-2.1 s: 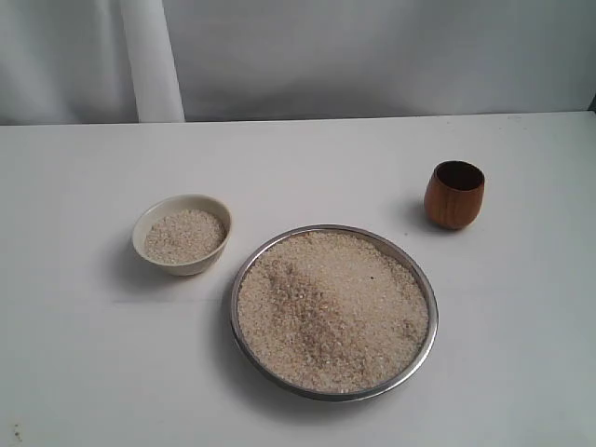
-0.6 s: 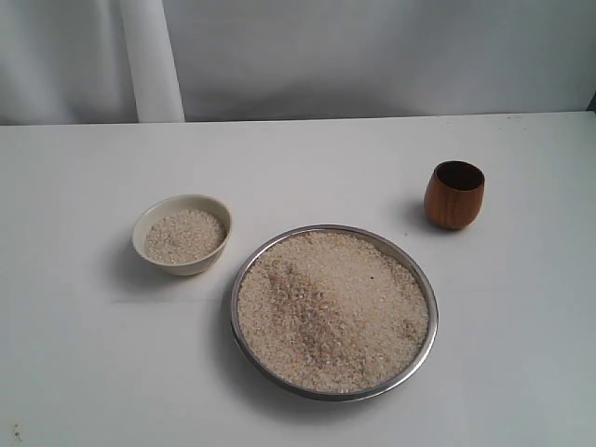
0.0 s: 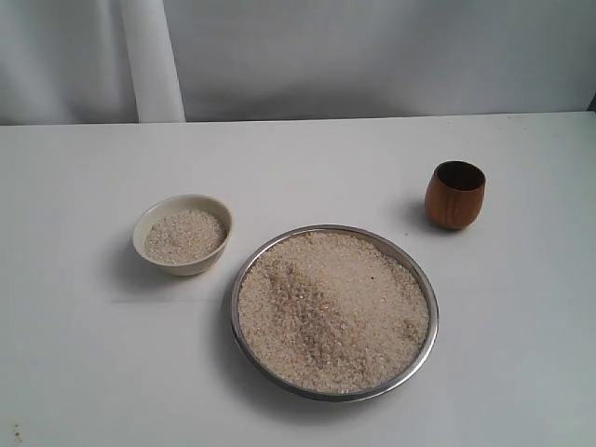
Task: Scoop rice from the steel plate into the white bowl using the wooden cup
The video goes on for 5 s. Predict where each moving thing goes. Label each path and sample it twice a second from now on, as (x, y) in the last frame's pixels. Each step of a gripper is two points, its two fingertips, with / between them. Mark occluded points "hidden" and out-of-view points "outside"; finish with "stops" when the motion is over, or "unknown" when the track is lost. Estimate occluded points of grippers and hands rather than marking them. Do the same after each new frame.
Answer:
robot's right gripper: outside outside outside (508, 92)/(516, 89) (441, 138)/(512, 116) (420, 194)/(480, 164) (416, 203)/(475, 175) (411, 195)/(469, 169) (410, 192)/(467, 166) (411, 195)/(468, 171) (418, 201)/(459, 183)

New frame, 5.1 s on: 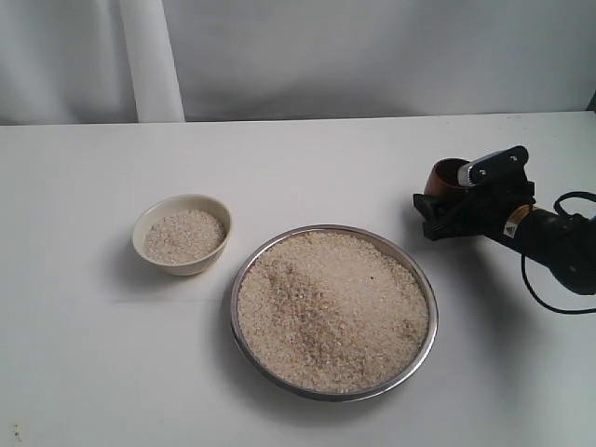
brown wooden cup: (452, 192) (434, 162) (402, 141) (384, 168) hidden hidden (365, 305) (353, 296) (344, 294) (341, 297) (333, 271)
robot's right gripper: (417, 201)/(459, 183) (420, 165)/(464, 137) (387, 155)/(408, 90) (423, 207)/(407, 139) (428, 271)/(395, 216) (404, 296)/(375, 240) (383, 317)/(357, 259) (362, 329)/(342, 270) (342, 331)/(335, 270) (321, 330)/(336, 272) (336, 317)/(362, 263)

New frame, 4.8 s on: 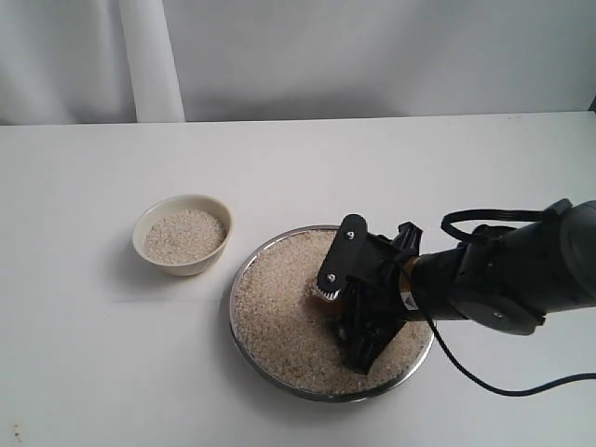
brown wooden cup: (341, 300) (322, 227) (298, 156) (218, 134) (188, 165) (198, 188) (204, 179) (209, 166) (214, 158) (210, 139) (188, 137)
robot's right gripper: (336, 327)/(358, 271) (304, 263)/(339, 212) (267, 188)/(313, 144) (193, 146)/(241, 96) (184, 190)/(210, 137) (213, 213)/(204, 155) (225, 201)/(204, 146) (227, 185)/(197, 133) (239, 178)/(202, 131) (234, 153)/(191, 108) (212, 149)/(162, 106)

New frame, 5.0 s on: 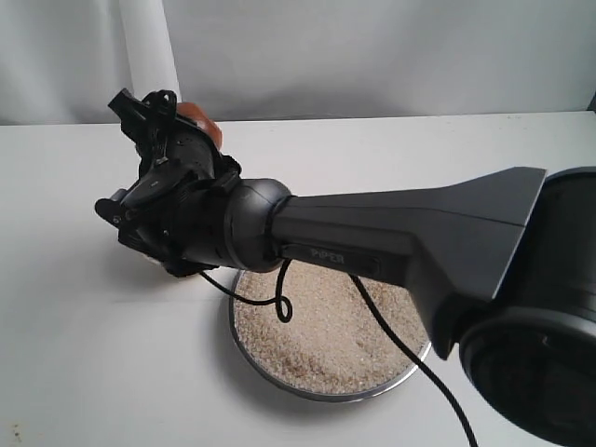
brown wooden cup: (188, 137) (205, 163) (294, 146) (317, 195) (330, 233) (346, 252) (342, 262) (342, 268) (340, 271) (336, 274) (332, 280)
robot's right gripper: (212, 149)/(162, 106) (225, 186)/(203, 128) (326, 176)/(313, 110) (337, 230)/(309, 179) (365, 256)/(331, 211) (371, 273)/(338, 228) (364, 296)/(337, 247) (361, 313)/(345, 260) (355, 316)/(342, 262) (346, 321)/(340, 267) (332, 324)/(333, 269)

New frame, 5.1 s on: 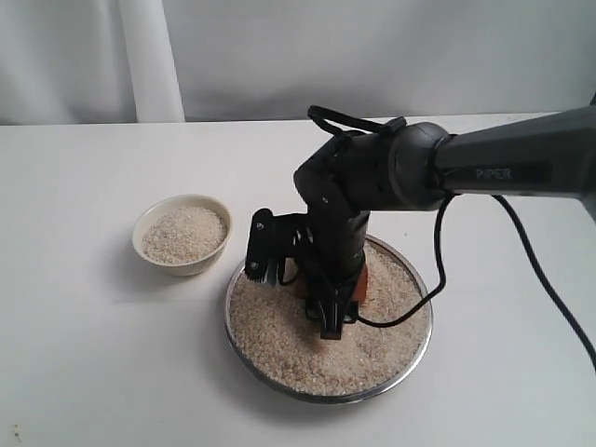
brown wooden cup: (332, 281) (319, 279) (324, 279) (308, 227) (283, 117) (179, 125) (199, 168) (199, 180) (201, 173) (200, 162) (196, 145)
robot's right gripper: (331, 326)/(331, 270) (312, 323)/(318, 266) (325, 317)/(341, 261) (292, 257)/(322, 207) (261, 152)/(304, 103) (172, 161)/(200, 106) (201, 186)/(205, 126) (214, 203)/(196, 146) (228, 195)/(199, 143) (226, 181)/(185, 135) (223, 156)/(174, 114)

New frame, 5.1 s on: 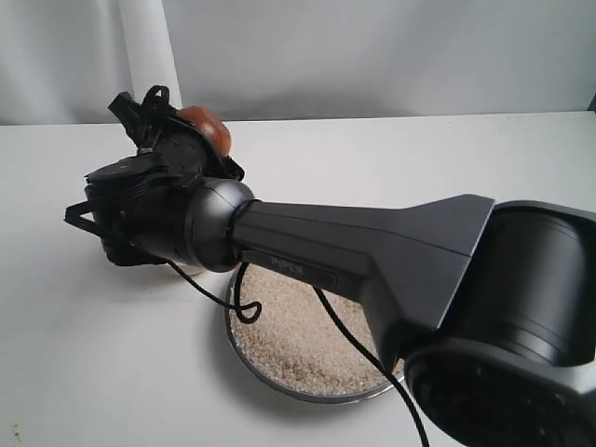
brown wooden cup: (196, 142) (195, 188) (194, 235) (258, 290) (316, 295) (340, 276) (351, 283) (356, 300) (338, 298) (321, 294) (313, 291)
robot's right gripper: (223, 156)/(174, 114) (229, 220)/(213, 153) (190, 277)/(193, 206) (281, 352)/(278, 284) (344, 344)/(334, 280) (361, 303)/(340, 244) (389, 316)/(359, 260) (377, 329)/(352, 272) (357, 333)/(335, 275) (340, 331)/(324, 271) (321, 327)/(319, 267)

